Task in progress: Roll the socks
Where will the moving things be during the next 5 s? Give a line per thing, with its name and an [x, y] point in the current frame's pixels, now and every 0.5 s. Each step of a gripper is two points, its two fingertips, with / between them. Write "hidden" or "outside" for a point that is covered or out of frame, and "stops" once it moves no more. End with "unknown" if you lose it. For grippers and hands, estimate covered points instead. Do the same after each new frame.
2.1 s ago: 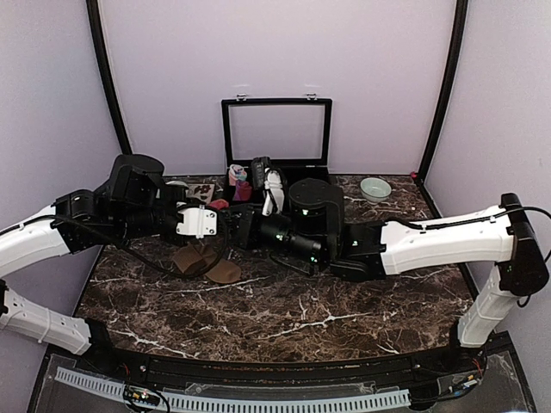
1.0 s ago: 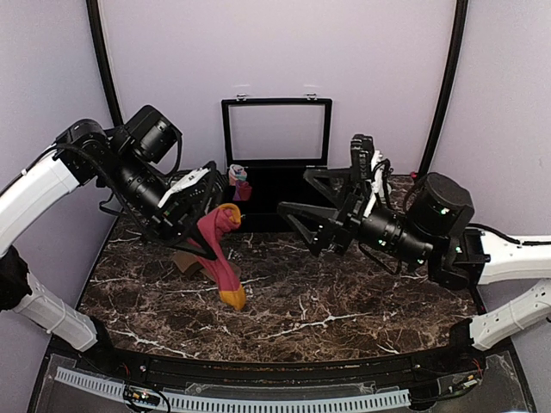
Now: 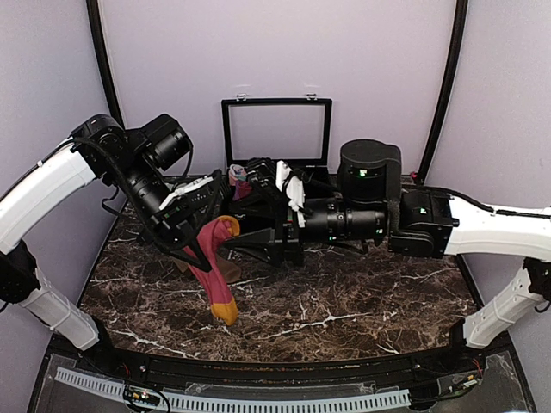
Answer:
pink sock with orange toe: [214, 265] [214, 261] [217, 243] [215, 229] [215, 224] [221, 221] [223, 223] [222, 230] [217, 240] [216, 255] [208, 264]
robot's left gripper: [214, 264]/[210, 267] [215, 258]/[212, 262] [212, 232]/[212, 237] [205, 205]/[206, 222] [203, 205]/[204, 216] [210, 218]/[211, 223] [223, 231]/[223, 236] [221, 233]/[221, 237] [215, 252]/[212, 256] [210, 262]/[207, 265] [199, 269]/[194, 272]
robot's right gripper: [225, 244]/[231, 209] [223, 233]/[224, 231] [216, 221]/[218, 220] [209, 219]/[211, 219] [204, 213]/[205, 213] [208, 223]/[225, 220] [237, 220]/[251, 204] [231, 268]/[244, 247] [246, 240]/[256, 230] [248, 240]/[260, 218] [216, 252]/[214, 223]

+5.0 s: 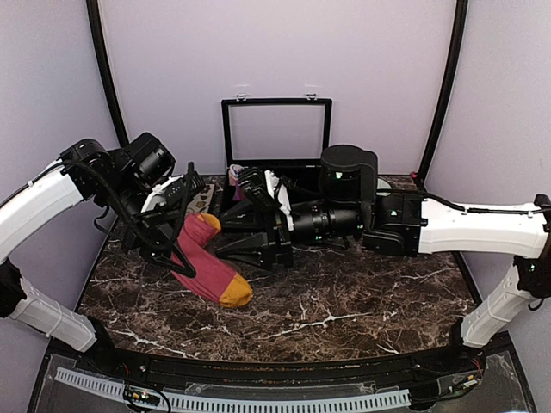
pink sock with orange toe: [208, 264] [208, 264] [208, 264] [208, 265] [211, 255] [217, 230] [217, 225] [216, 222] [218, 234] [214, 260] [203, 274]
robot's left gripper: [199, 269]/[194, 272] [199, 269]/[194, 272] [200, 271]/[195, 274] [201, 271]/[196, 274] [203, 270]/[199, 274] [214, 227]/[213, 237] [207, 203]/[209, 219] [204, 208]/[205, 213] [213, 221]/[212, 227] [216, 262]/[212, 267] [206, 270]/[202, 274]
robot's right gripper: [217, 253]/[216, 223] [198, 250]/[194, 224] [203, 246]/[200, 221] [207, 242]/[204, 217] [199, 229]/[199, 227] [208, 208]/[209, 206] [211, 203]/[212, 203] [208, 203]/[209, 204] [218, 218]/[231, 216] [230, 248]/[231, 227] [216, 244]/[215, 221]

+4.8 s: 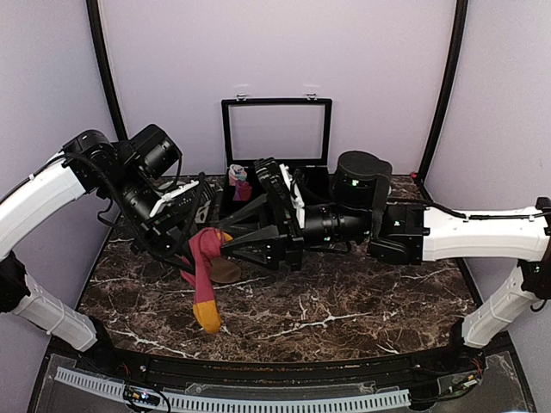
pink sock with orange toe: [203, 274] [203, 275] [201, 275] [213, 259] [216, 238] [219, 222] [219, 215] [215, 227] [212, 239] [208, 252] [205, 262]
robot's left gripper: [208, 269]/[204, 273] [205, 272]/[200, 276] [205, 272]/[201, 276] [214, 251]/[211, 259] [211, 222]/[211, 232] [208, 213]/[208, 218] [217, 205]/[218, 210] [218, 227]/[217, 232] [211, 251]/[208, 255] [204, 260]/[200, 264] [196, 266]/[191, 270]
robot's right gripper: [223, 249]/[221, 227] [215, 260]/[212, 233] [212, 257]/[209, 238] [212, 235]/[213, 232] [210, 217]/[212, 215] [202, 220]/[218, 213] [223, 248]/[242, 225] [242, 222]/[249, 216] [233, 237]/[236, 233] [247, 225]/[253, 204] [209, 240]/[208, 215]

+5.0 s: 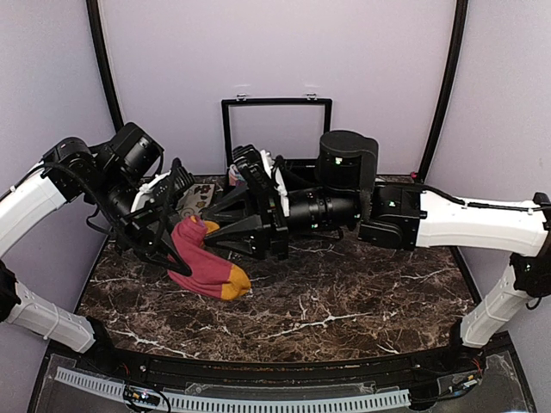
pink sock with orange toe: [205, 262] [204, 262] [212, 244] [209, 236] [212, 226] [213, 238] [213, 248] [213, 248] [215, 257] stops
robot's left gripper: [196, 266]/[191, 270] [194, 272]/[189, 275] [209, 242]/[207, 248] [200, 211]/[202, 219] [207, 212]/[207, 217] [214, 233]/[214, 238] [212, 247]/[212, 252] [210, 257]/[208, 262] stops
robot's right gripper: [206, 241]/[205, 216] [191, 243]/[190, 239] [205, 227]/[207, 224] [199, 212]/[202, 210] [213, 232]/[229, 224] [218, 261]/[232, 236] [217, 253]/[221, 247] [231, 247]/[242, 232] [232, 251]/[247, 231] [223, 270]/[234, 245] [225, 260]/[229, 253]

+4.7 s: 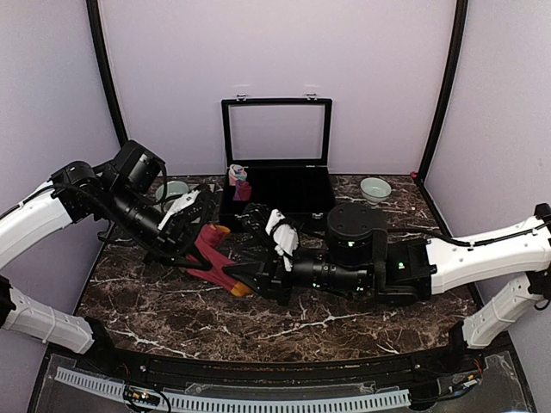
pink sock with orange toe: [214, 260] [213, 259] [210, 260] [208, 263] [206, 266] [203, 268] [208, 268] [210, 264] [206, 268] [210, 261] [211, 250]
robot's left gripper: [211, 261]/[210, 265] [211, 261]/[209, 265] [205, 269]/[202, 273] [202, 270]/[198, 274] [201, 274]/[196, 277] [198, 277]/[193, 280] [202, 275]/[199, 278] [205, 274]/[201, 277] [200, 278]/[196, 281] [207, 261]/[206, 266] [201, 237]/[202, 244]
robot's right gripper: [224, 269]/[232, 249] [228, 253]/[229, 252] [226, 250]/[226, 249] [227, 242]/[237, 214] [213, 251]/[215, 221] [203, 261]/[202, 240] [219, 245]/[221, 217] [219, 245]/[220, 222] [206, 246]/[204, 234] [207, 236]/[207, 236] [203, 223]/[203, 223]

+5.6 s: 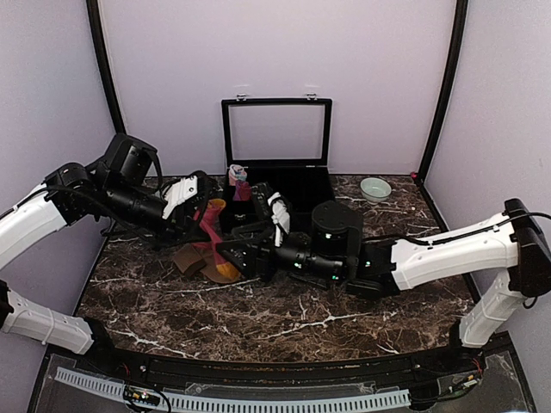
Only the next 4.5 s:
pink sock with orange toe: [214, 237] [216, 234] [217, 233] [213, 239] [205, 246] [192, 252] [191, 258] [201, 263] stops
robot's left gripper: [211, 231]/[211, 237] [218, 232]/[218, 237] [218, 234]/[217, 239] [217, 247]/[215, 252] [210, 260]/[206, 264] [200, 265]/[194, 270] [187, 272]/[180, 276] [196, 270]/[190, 274] [204, 274]/[199, 276] [203, 273]/[197, 276]
robot's right gripper: [217, 246]/[232, 232] [226, 267]/[235, 244] [230, 244]/[242, 231] [231, 239]/[232, 238] [217, 240]/[218, 239] [192, 244]/[200, 227] [177, 253]/[187, 223] [220, 269]/[221, 225] [219, 272]/[215, 227] [199, 263]/[199, 223]

